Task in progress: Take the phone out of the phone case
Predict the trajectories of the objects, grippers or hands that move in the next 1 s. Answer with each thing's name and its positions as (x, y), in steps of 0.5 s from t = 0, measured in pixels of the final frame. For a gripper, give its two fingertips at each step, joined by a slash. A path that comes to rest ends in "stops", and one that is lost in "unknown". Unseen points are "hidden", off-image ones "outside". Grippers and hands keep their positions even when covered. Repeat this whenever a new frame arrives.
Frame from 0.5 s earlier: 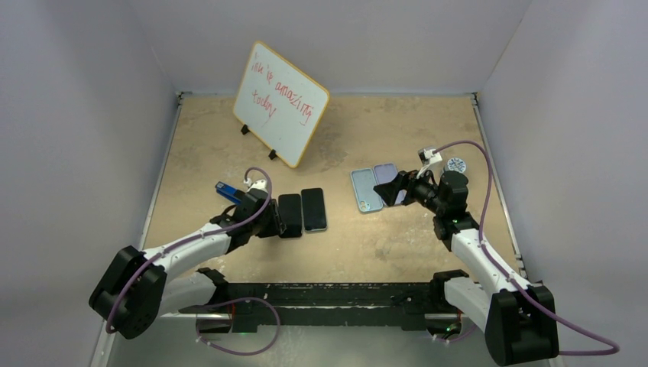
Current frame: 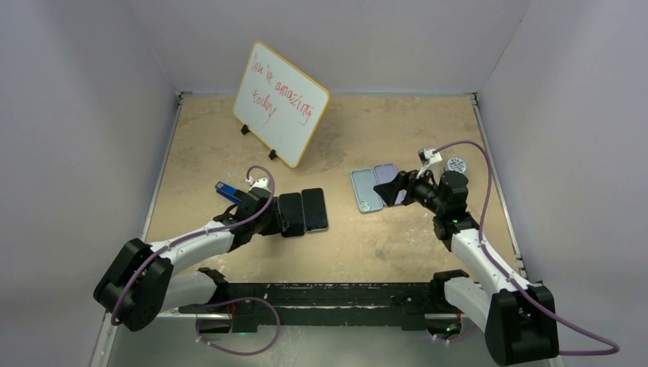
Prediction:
robot's left gripper: (280, 224)/(287, 223) (277, 222)/(288, 220) (253, 184)/(279, 181)
robot's right gripper: (375, 186)/(394, 180) (375, 186)/(394, 180) (385, 177)/(407, 178)

